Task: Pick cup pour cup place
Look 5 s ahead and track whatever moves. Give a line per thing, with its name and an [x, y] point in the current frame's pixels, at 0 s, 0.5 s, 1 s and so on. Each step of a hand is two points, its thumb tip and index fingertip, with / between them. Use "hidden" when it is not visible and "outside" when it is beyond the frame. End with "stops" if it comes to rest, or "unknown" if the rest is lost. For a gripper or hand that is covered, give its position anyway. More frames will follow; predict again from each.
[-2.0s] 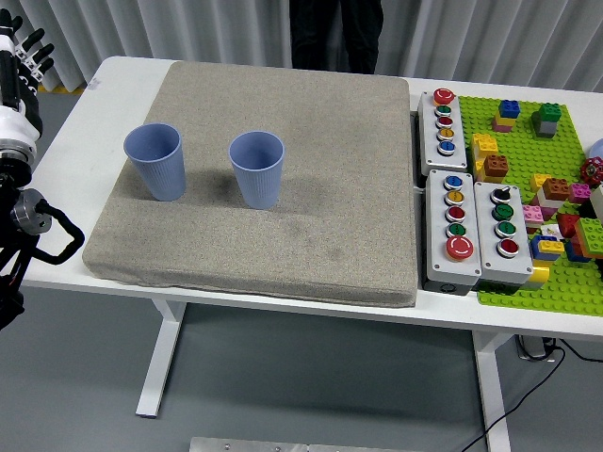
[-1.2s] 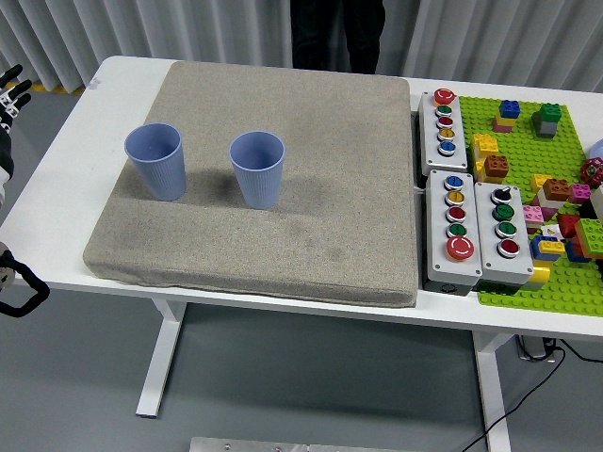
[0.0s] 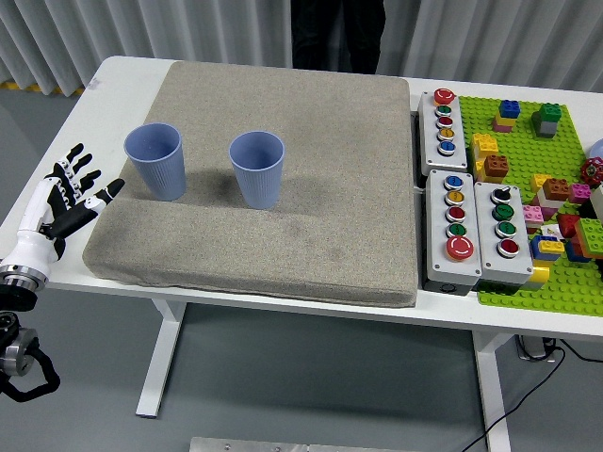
white and black robot hand: [122, 182]/[81, 146] [151, 201]/[108, 161] [165, 192]/[122, 154] [168, 183]/[125, 147] [174, 183]/[130, 149] [180, 178]/[135, 146] [184, 169]/[137, 141] [188, 168]/[142, 140] [187, 165]/[140, 139] stops

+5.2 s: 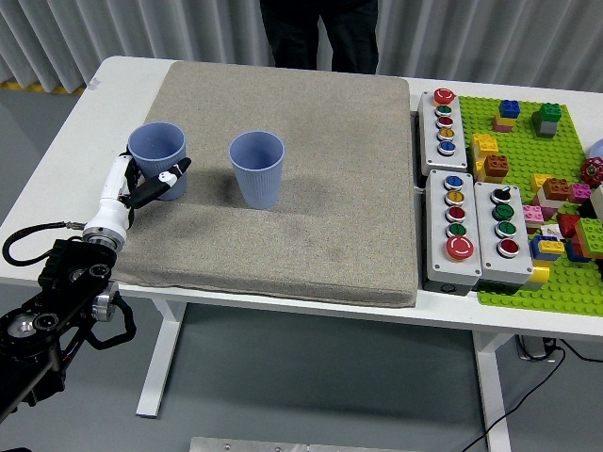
blue ribbed plastic cup: [160, 160] [159, 160] [156, 158] [157, 147] [167, 125] [181, 108] [184, 108] [184, 105] [194, 104] [198, 113] [201, 118]
white and black robot hand: [189, 160]/[144, 137] [186, 167]/[147, 137] [184, 165]/[145, 135] [186, 156]/[147, 117] [197, 140]/[159, 88] [210, 128]/[173, 65] [211, 130]/[177, 65] [212, 127]/[179, 63] [220, 129]/[195, 61] [219, 141]/[206, 73] [219, 148]/[216, 81]

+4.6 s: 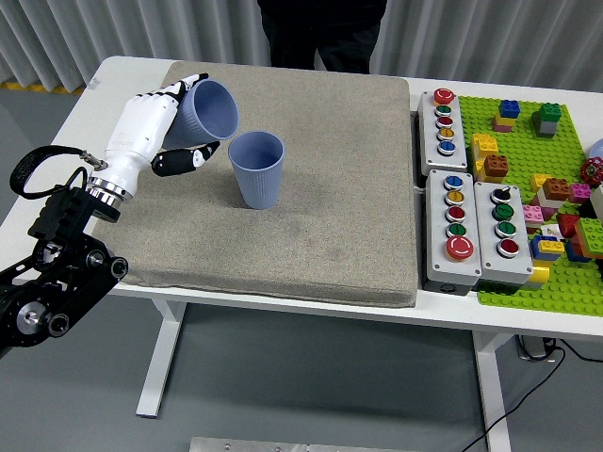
blue ribbed plastic cup: [198, 115] [202, 119] [204, 118] [203, 118] [207, 120] [211, 120] [218, 123] [223, 125] [219, 121] [217, 115] [216, 113]
white and black robot hand: [218, 143]/[207, 75] [220, 149]/[218, 82] [220, 146]/[223, 81] [218, 145]/[224, 81] [221, 148]/[232, 83] [223, 148]/[237, 84] [228, 151]/[244, 87] [231, 152]/[250, 90] [228, 148]/[246, 85] [226, 143]/[244, 79] [225, 141]/[244, 76]

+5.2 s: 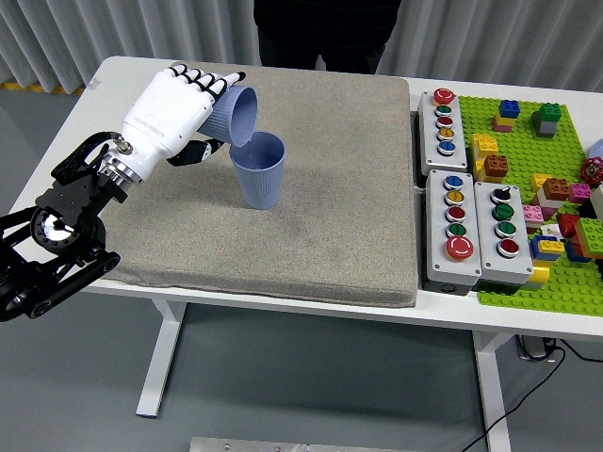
blue ribbed plastic cup: [217, 111] [218, 104] [218, 100] [217, 100] [200, 95] [191, 95] [157, 108] [155, 124] [160, 147] [160, 166] [159, 175]
white and black robot hand: [225, 139]/[245, 74] [223, 132]/[248, 68] [222, 128]/[248, 63] [221, 128]/[247, 63] [216, 125]/[214, 54] [217, 117]/[190, 55] [186, 109]/[141, 80] [184, 123]/[139, 101] [188, 147]/[144, 124] [189, 165]/[146, 141] [187, 173]/[144, 151]
human hand on the left: outside outside outside outside outside outside outside outside outside [389, 0]/[390, 7] [380, 11]/[385, 18]

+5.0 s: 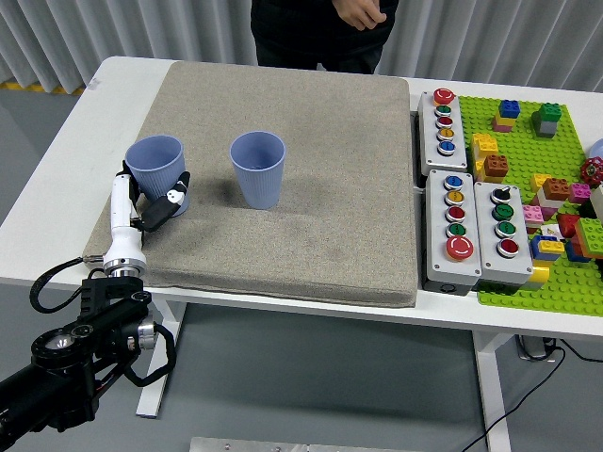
blue ribbed plastic cup: [159, 175] [163, 173] [163, 173] [165, 180] [165, 181] [163, 186] stops
white and black robot hand: [187, 173]/[144, 151] [192, 172]/[149, 148] [193, 173]/[150, 149] [194, 178]/[151, 154] [194, 181]/[151, 155] [193, 187]/[148, 162] [193, 190]/[149, 163] [192, 192]/[144, 154] [187, 195]/[135, 151] [174, 202]/[119, 154] [151, 142]/[92, 86]
human hand on the left: [380, 11]/[385, 18] [336, 55]/[343, 62] [330, 65]/[336, 72] [328, 69]/[334, 75] [329, 69]/[334, 75] [329, 68]/[334, 74] [329, 68]/[334, 74] [329, 68]/[334, 74] [329, 68]/[334, 74] [328, 68]/[334, 75] [323, 72]/[327, 78]

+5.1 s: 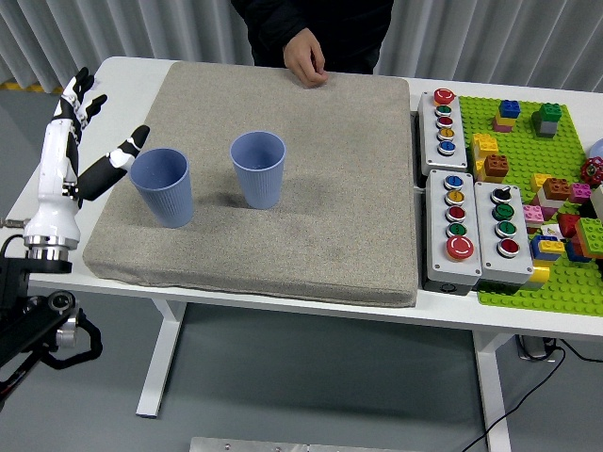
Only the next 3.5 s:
white and black robot hand: [146, 127]/[86, 69] [70, 0]/[20, 0] [23, 0]/[44, 0] [26, 0]/[44, 0] [22, 0]/[40, 0] [18, 0]/[36, 0] stops
human hand on the left: [321, 73]/[325, 79] [310, 72]/[315, 79] [314, 56]/[320, 62] [309, 57]/[316, 63] [299, 64]/[305, 70] [288, 77]/[292, 84] [284, 90]/[288, 98] [285, 93]/[289, 101]

